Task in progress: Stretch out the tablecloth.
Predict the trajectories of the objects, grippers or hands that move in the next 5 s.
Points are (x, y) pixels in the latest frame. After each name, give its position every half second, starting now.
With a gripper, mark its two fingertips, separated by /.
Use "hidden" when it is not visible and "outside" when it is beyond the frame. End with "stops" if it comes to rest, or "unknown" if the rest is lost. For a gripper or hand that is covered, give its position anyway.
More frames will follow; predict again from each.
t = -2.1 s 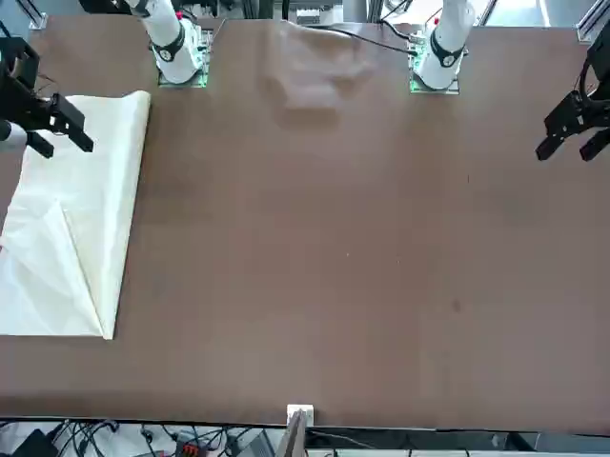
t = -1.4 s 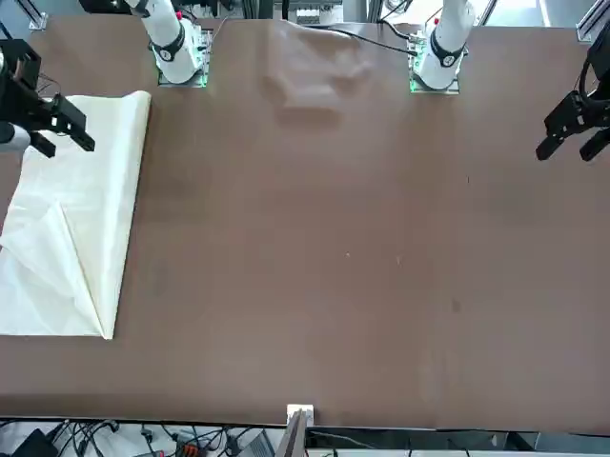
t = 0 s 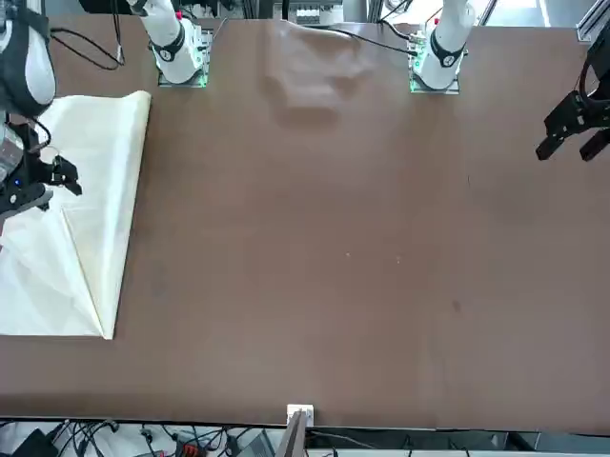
left gripper: (79, 193)/(46, 208) (80, 203)/(50, 221) (79, 215)/(50, 237) (71, 215)/(45, 238) (64, 209)/(40, 232) (69, 209)/(46, 232) (76, 211)/(55, 233) (78, 212)/(56, 233) (78, 213)/(57, 234) (74, 219)/(61, 231) (71, 223)/(65, 229)

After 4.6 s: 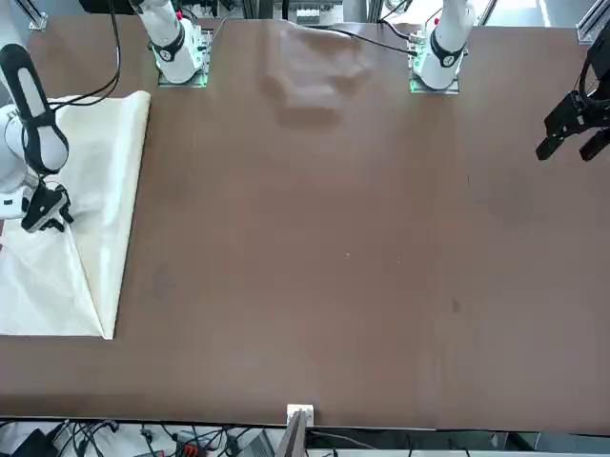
white tablecloth: (65, 221) (65, 221) (66, 221) (66, 220) (67, 220) (69, 220) (71, 220) (74, 220) (79, 220) (87, 221) (95, 222)
left gripper: (72, 221)/(63, 230) (71, 224)/(66, 228) (72, 221)/(67, 225) (73, 218)/(68, 222) (83, 218)/(78, 222) (101, 221)/(97, 225) (125, 224)/(122, 227) (150, 226)/(146, 230) (174, 230)/(172, 234) (197, 236)/(194, 240) (210, 237)/(208, 240)

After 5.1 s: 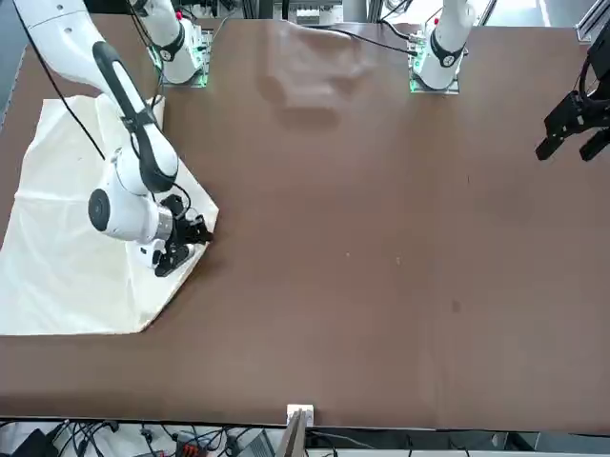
white tablecloth: (96, 222) (104, 219) (110, 217) (114, 214) (118, 213) (121, 212) (124, 214) (127, 215) (128, 215) (131, 216) (133, 218)
left gripper: (213, 237)/(211, 240) (223, 245)/(221, 249) (220, 267)/(219, 271) (218, 281)/(216, 285) (216, 293)/(214, 297) (215, 302)/(213, 306) (217, 307)/(215, 311) (218, 312)/(216, 316) (222, 314)/(220, 318) (226, 316)/(224, 320) (228, 319)/(226, 323)

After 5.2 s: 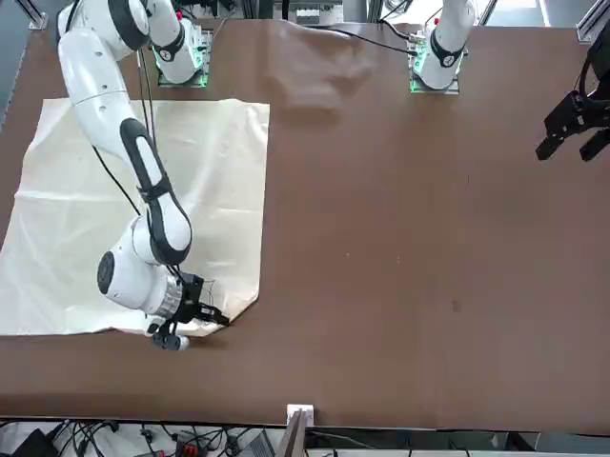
left gripper: (230, 320)/(228, 324) (231, 321)/(229, 325) (232, 324)/(230, 328) (234, 326)/(232, 329) (237, 326)/(235, 330) (238, 328)/(236, 334) (238, 329)/(236, 336) (229, 326)/(227, 333) (212, 315)/(210, 323) (180, 286)/(178, 295) (163, 251)/(160, 260)

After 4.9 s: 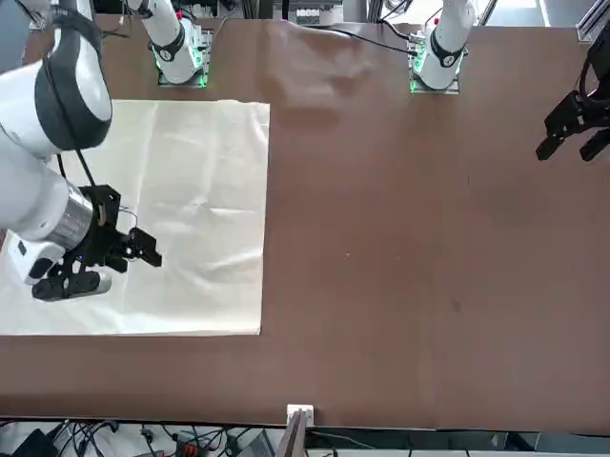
left gripper: (161, 256)/(158, 266) (167, 234)/(164, 243) (173, 212)/(171, 221) (193, 177)/(192, 185) (207, 150)/(206, 157) (214, 141)/(213, 148) (219, 129)/(218, 136) (220, 123)/(219, 130) (221, 123)/(220, 130) (223, 124)/(222, 130) (234, 123)/(233, 129)

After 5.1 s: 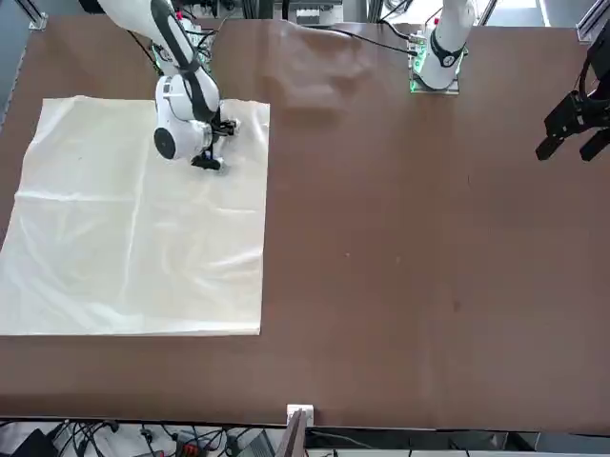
left gripper: (236, 123)/(235, 129) (243, 123)/(242, 129) (252, 123)/(251, 129) (259, 123)/(258, 129) (267, 126)/(266, 131) (279, 131)/(278, 136) (279, 134)/(278, 140) (274, 137)/(273, 143) (269, 140)/(269, 147) (240, 155)/(239, 162) (202, 174)/(201, 182)

